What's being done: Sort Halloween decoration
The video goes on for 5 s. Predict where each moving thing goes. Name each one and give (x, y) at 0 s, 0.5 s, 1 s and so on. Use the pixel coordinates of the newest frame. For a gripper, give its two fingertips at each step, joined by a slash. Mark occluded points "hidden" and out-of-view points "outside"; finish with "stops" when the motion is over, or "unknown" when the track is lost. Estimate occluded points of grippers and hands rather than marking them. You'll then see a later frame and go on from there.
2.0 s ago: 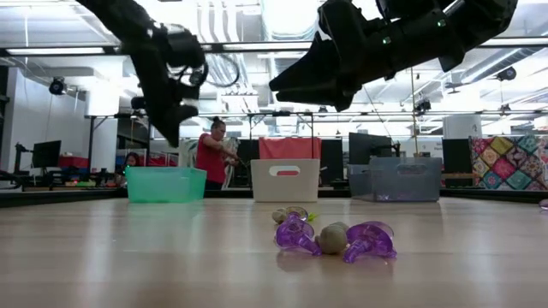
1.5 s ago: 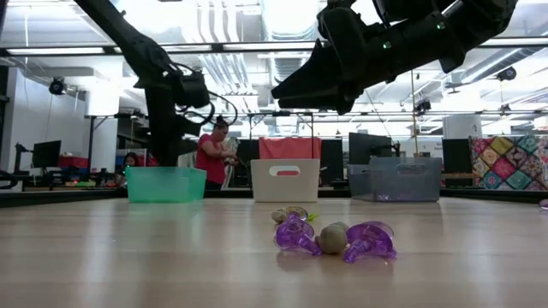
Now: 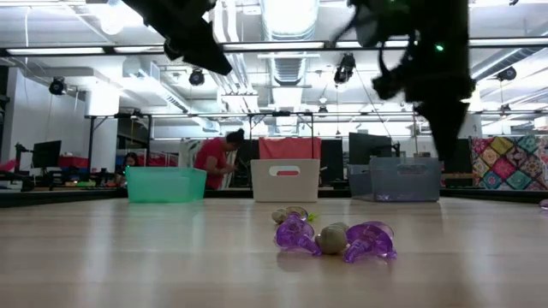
translucent purple plastic toy: (545, 204) (545, 204) (545, 204) (545, 204) hidden hidden (437, 151) (365, 114) hidden hidden hidden
robot's left gripper: (226, 73)/(229, 71) (224, 71)/(227, 70) (226, 82)/(230, 81) (226, 83)/(230, 82) (226, 83)/(230, 82) (231, 78)/(234, 77) (237, 75)/(241, 73) (239, 67)/(242, 64) (234, 74)/(237, 72) (222, 87)/(225, 85) (190, 103)/(190, 97)
robot's right gripper: (445, 158)/(447, 154) (516, 167)/(525, 161) (537, 187)/(546, 182) (546, 207)/outside outside (541, 204)/(541, 203) (417, 142)/(417, 142) (362, 120)/(362, 120) (388, 172)/(388, 172) (382, 169)/(386, 168) (370, 119)/(376, 119)

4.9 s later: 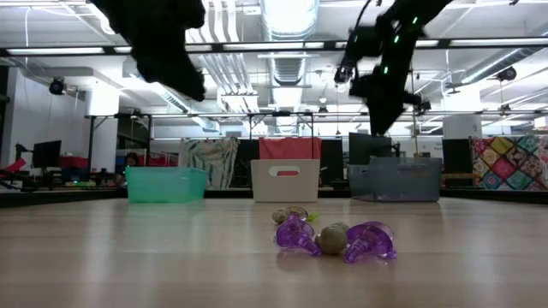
translucent yellow-green plastic toy: hidden hidden hidden hidden hidden hidden hidden (51, 157) (96, 157) (152, 157) (185, 157)
robot's left gripper: (202, 98)/(203, 94) (127, 128)/(124, 120) outside outside outside outside outside (37, 175)/(37, 175) (154, 116)/(154, 116) (183, 136)/(183, 136) (193, 161)/(193, 161)
robot's right gripper: (373, 134)/(378, 134) (369, 77)/(371, 80) (360, 75)/(361, 78) (357, 73)/(358, 76) (357, 74)/(358, 77) (356, 77)/(357, 79) (356, 80)/(357, 82) (356, 80)/(357, 83) (365, 86)/(366, 88) stops

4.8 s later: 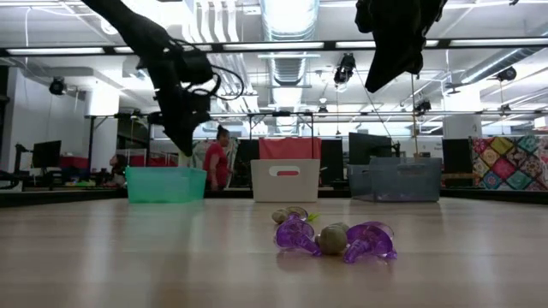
robot's left gripper: (189, 154)/(189, 154) (191, 170)/(192, 171) (194, 157)/(199, 158) (224, 112)/(228, 111) (243, 83)/(245, 79) (243, 83)/(245, 79) (243, 83)/(245, 79) (243, 83)/(245, 79) (243, 83)/(245, 79) (257, 70)/(259, 65) (269, 50)/(272, 42)
robot's right gripper: (368, 88)/(369, 91) (368, 88)/(369, 91) (365, 88)/(367, 90) (378, 78)/(379, 83) (484, 135)/(484, 138) outside outside outside outside outside (501, 143)/(501, 143)

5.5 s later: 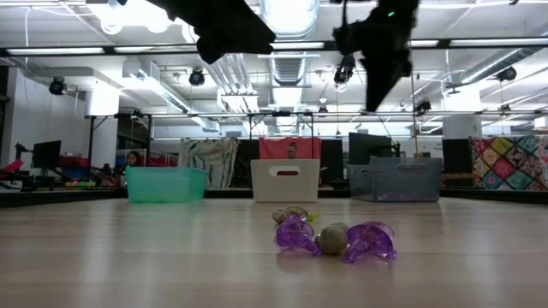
translucent purple plastic toy: (368, 112) (377, 157) hidden hidden hidden hidden hidden hidden hidden hidden hidden
robot's left gripper: (270, 50)/(272, 41) (266, 55)/(268, 47) (266, 57)/(267, 48) (266, 56)/(268, 48) (264, 58)/(266, 50) (260, 59)/(261, 49) (257, 50)/(258, 39) (259, 86)/(255, 70) (278, 150)/(274, 146) (284, 182)/(285, 187) (281, 194)/(283, 204)
robot's right gripper: (370, 111)/(371, 111) (377, 152)/(377, 152) (382, 162)/(382, 162) (371, 168)/(371, 168) (369, 165)/(371, 164) (362, 126)/(363, 126) (362, 83)/(360, 87) (390, 66)/(386, 72) (397, 81)/(392, 88) (389, 91)/(384, 97) (387, 91)/(383, 97)

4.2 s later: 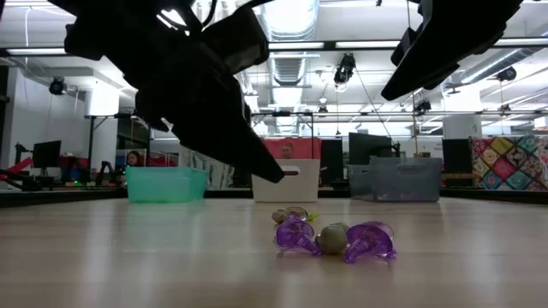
small beige skull: (280, 216) hidden hidden hidden hidden (279, 158) (282, 105) (275, 107) hidden hidden hidden
robot's left gripper: (277, 172)/(277, 175) (282, 193)/(284, 202) (281, 205)/(283, 216) (280, 210)/(282, 219) (281, 213)/(281, 216) (278, 195)/(279, 197) (280, 97)/(280, 98) (268, 116)/(269, 116) (270, 127)/(271, 127) (279, 143)/(280, 143) (276, 171)/(277, 171)
robot's right gripper: (395, 88)/(389, 95) (388, 91)/(383, 97) (387, 92)/(383, 97) (387, 92)/(383, 97) (387, 92)/(383, 97) (388, 92)/(383, 97) (381, 94)/(378, 98) (361, 99)/(360, 103) (349, 106)/(348, 109) (349, 109)/(349, 111) (352, 111)/(351, 114)

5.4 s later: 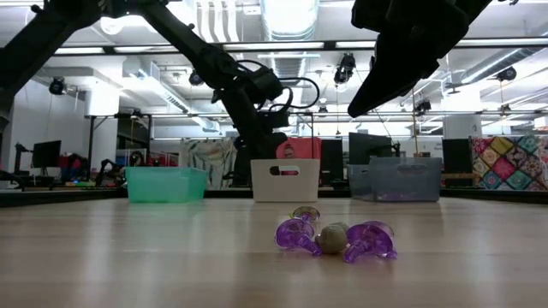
robot's left gripper: (275, 173)/(276, 173) (273, 173)/(277, 174) (289, 127)/(293, 126) (296, 66)/(298, 61) (277, 52)/(278, 44) stops
robot's right gripper: (353, 112)/(352, 114) (353, 112)/(352, 114) (357, 108)/(357, 114) (403, 113)/(403, 121) (498, 131)/(500, 137) outside outside outside outside outside outside

